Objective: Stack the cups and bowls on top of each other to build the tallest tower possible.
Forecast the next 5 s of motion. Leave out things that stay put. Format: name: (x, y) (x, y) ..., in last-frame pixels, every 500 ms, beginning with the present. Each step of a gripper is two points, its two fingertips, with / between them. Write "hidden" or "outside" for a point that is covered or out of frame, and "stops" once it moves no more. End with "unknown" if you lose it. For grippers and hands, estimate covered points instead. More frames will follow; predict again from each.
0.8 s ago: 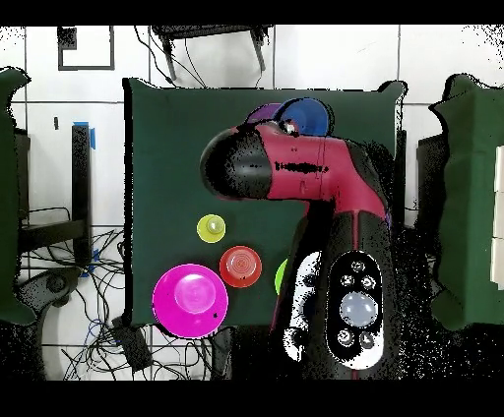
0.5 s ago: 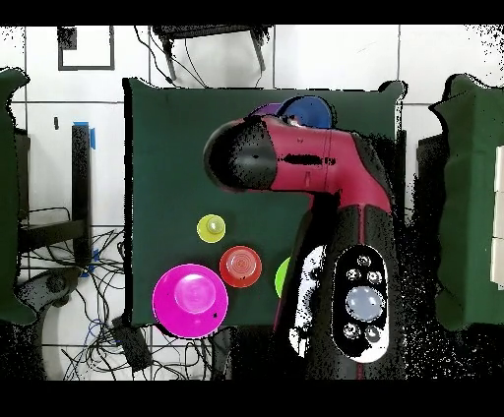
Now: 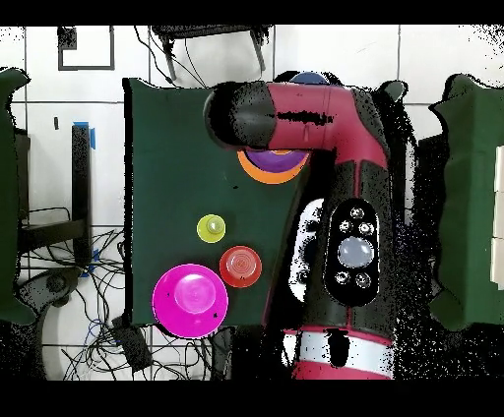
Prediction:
gripper: (281, 103)/(281, 103) (271, 90)/(271, 90) (276, 100)/(276, 100) (280, 96)/(280, 96) (276, 95)/(276, 95) (279, 96)/(279, 96) (280, 102)/(280, 102) (278, 102)/(278, 102) (275, 110)/(275, 110) (273, 127)/(273, 127) (270, 131)/(270, 131)

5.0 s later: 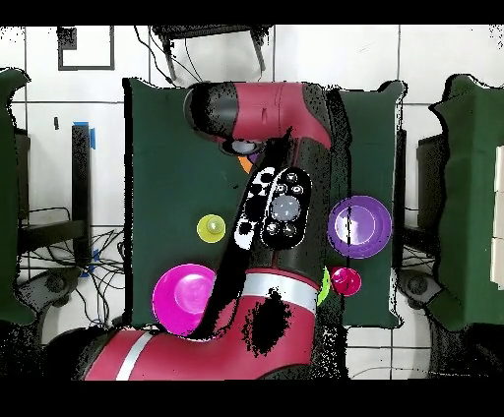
gripper: (270, 132)/(270, 132) (268, 128)/(268, 128) (266, 126)/(266, 126) (263, 127)/(263, 127) (268, 124)/(268, 124) (274, 121)/(274, 121) (275, 137)/(275, 137) (271, 140)/(271, 140) stops

